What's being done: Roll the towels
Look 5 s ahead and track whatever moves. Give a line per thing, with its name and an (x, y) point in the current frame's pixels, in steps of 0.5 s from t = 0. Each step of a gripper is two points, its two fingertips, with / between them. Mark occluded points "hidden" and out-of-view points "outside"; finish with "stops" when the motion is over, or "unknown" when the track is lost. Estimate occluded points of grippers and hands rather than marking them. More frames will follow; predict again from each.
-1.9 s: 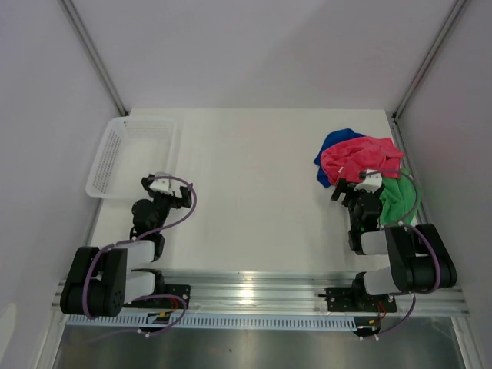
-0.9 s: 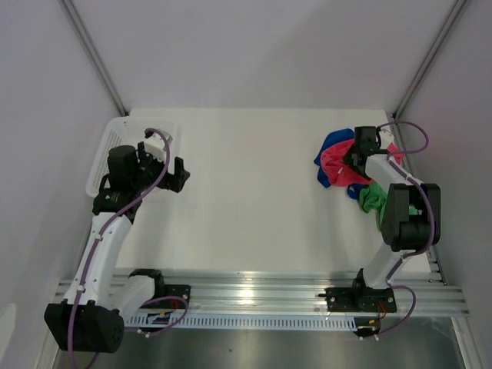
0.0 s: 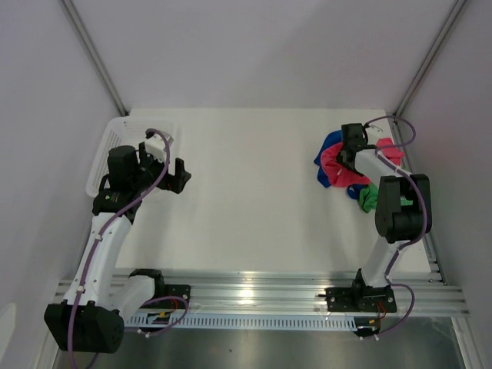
pink towel: (359, 161) (359, 160) (361, 148) (333, 133) (220, 178) (216, 200) (227, 206) (240, 196) (265, 159) (259, 164) (255, 168)
robot's left gripper: (167, 164)/(190, 174) (168, 165)/(190, 175) (169, 166)/(191, 177) (165, 156)/(188, 170) (160, 150)/(185, 165) (179, 172)/(196, 185) (192, 209)/(203, 222) (200, 204)/(200, 204) (216, 105)/(233, 118) (188, 145)/(209, 157) (227, 183)/(236, 206)
robot's right gripper: (345, 162)/(359, 170) (354, 171)/(358, 173) (368, 150)/(368, 150) (289, 21)/(289, 21) (239, 101)/(239, 101) (273, 165)/(273, 165) (293, 188)/(293, 188) (300, 176)/(300, 176) (310, 114)/(310, 114) (233, 208)/(248, 206) (298, 166)/(306, 168)

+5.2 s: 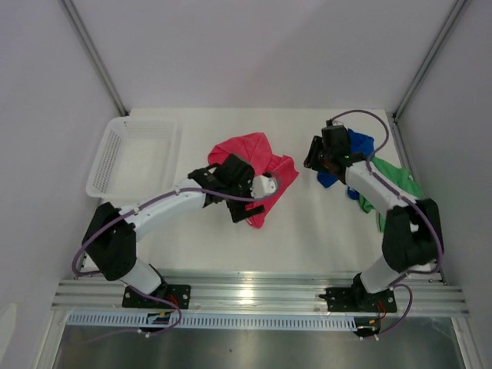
pink towel: (254, 170) (253, 170) (253, 171) (254, 176) (258, 185) (258, 185) (253, 191) (243, 193) (246, 131) (244, 74) (250, 102)
robot's left gripper: (242, 192)/(248, 216) (252, 197)/(252, 222) (244, 189)/(247, 214) (245, 191)/(247, 217) (226, 218)/(223, 244) (227, 215)/(226, 231) (214, 203)/(214, 203) (186, 175)/(186, 175) (195, 63)/(195, 63) (200, 15)/(200, 15) (203, 114)/(203, 114)
robot's right gripper: (305, 163)/(314, 165) (295, 169)/(307, 171) (286, 173)/(296, 173) (286, 193)/(286, 193) (284, 220)/(284, 220) (283, 218)/(283, 218) (289, 212)/(289, 212) (290, 184)/(290, 184) (306, 56)/(306, 56) (314, 21)/(314, 21) (306, 120)/(306, 120)

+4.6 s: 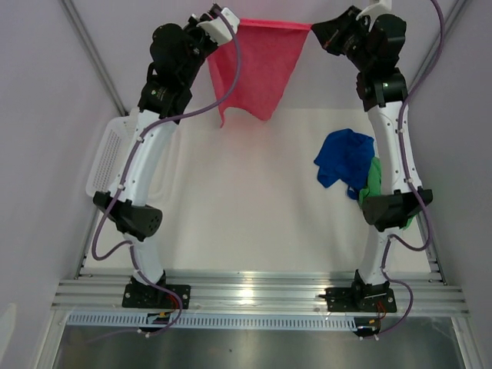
pink towel: (256, 66) (247, 117) (239, 169) (234, 194) (234, 194) (233, 199) (240, 207) (243, 209) stops
robot's left gripper: (201, 19)/(201, 19) (198, 153)/(198, 153) (188, 231)/(188, 231) (185, 239)/(186, 243) (179, 239)/(183, 259) (168, 219)/(182, 239) (182, 184)/(198, 198) (208, 143)/(223, 149) (212, 151)/(221, 157) (200, 160)/(208, 170) (209, 164)/(209, 164)
robot's right gripper: (316, 26)/(316, 26) (298, 159)/(298, 159) (296, 243)/(296, 243) (282, 236)/(288, 236) (256, 247)/(269, 244) (259, 247)/(259, 247) (290, 257)/(291, 257) (280, 196)/(294, 197) (278, 193)/(290, 193) (277, 186)/(288, 186) (281, 186)/(292, 187)

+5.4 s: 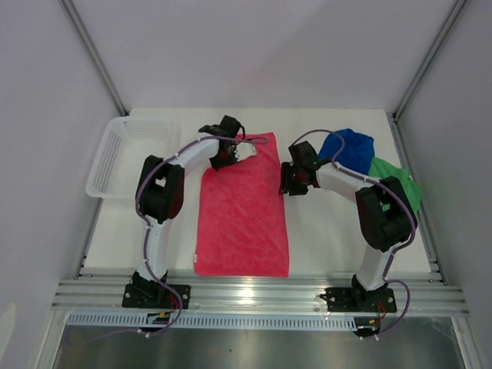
pink towel: (243, 210) (244, 213) (244, 215) (244, 215) (244, 215) (244, 215) (244, 215) (245, 215) (249, 215) (256, 213) (258, 213)
robot's left gripper: (216, 168)/(216, 168) (230, 178)/(230, 178) (239, 189)/(243, 201) (236, 139)/(245, 146) (236, 157)/(241, 161) (232, 161)/(237, 164) (233, 163)/(238, 166) (229, 154)/(235, 157) (226, 152)/(232, 155) (218, 161)/(224, 164) (204, 189)/(212, 192)
robot's right gripper: (280, 193)/(289, 194) (290, 197)/(298, 199) (297, 194)/(307, 198) (300, 193)/(308, 196) (302, 194)/(310, 198) (303, 195)/(311, 198) (281, 179)/(293, 183) (276, 178)/(281, 180) (284, 180)/(284, 180) (306, 176)/(313, 178) (262, 138)/(267, 138)

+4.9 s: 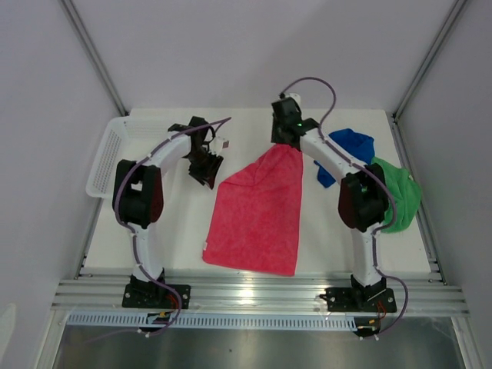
pink towel: (258, 213) (258, 213) (258, 213) (258, 213) (258, 213) (258, 211) (257, 206) stops
robot's left gripper: (206, 185)/(213, 188) (205, 191)/(212, 194) (205, 190)/(212, 193) (205, 190)/(212, 193) (205, 190)/(212, 193) (204, 192)/(212, 195) (201, 195)/(208, 198) (200, 194)/(207, 197) (199, 194)/(206, 197) stops
robot's right gripper: (277, 139)/(284, 139) (262, 158)/(266, 158) (261, 159)/(265, 159) (260, 162)/(264, 162) (263, 161)/(263, 161) (256, 153)/(256, 153) (239, 128)/(239, 128) (232, 132)/(232, 132) (230, 117)/(230, 117) (224, 121)/(235, 130) (278, 107)/(284, 110)

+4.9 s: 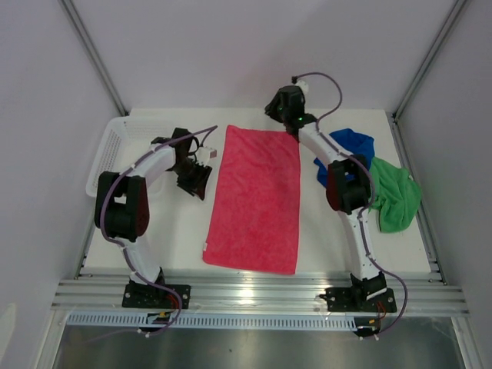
robot's left gripper: (196, 195)/(204, 199) (198, 209)/(206, 213) (198, 214)/(206, 218) (198, 213)/(206, 217) (202, 222)/(208, 231) (206, 245)/(206, 258) (209, 251)/(207, 263) (214, 252)/(213, 253) (210, 254)/(210, 254) (201, 261)/(201, 261) (204, 243)/(204, 243)
robot's right gripper: (267, 110)/(272, 112) (289, 135)/(298, 138) (295, 135)/(297, 136) (294, 139)/(307, 143) (303, 177)/(320, 180) (299, 240)/(314, 241) (292, 265)/(303, 266) (288, 266)/(292, 267) (294, 267)/(294, 267) (294, 274)/(294, 274) (299, 239)/(299, 239)

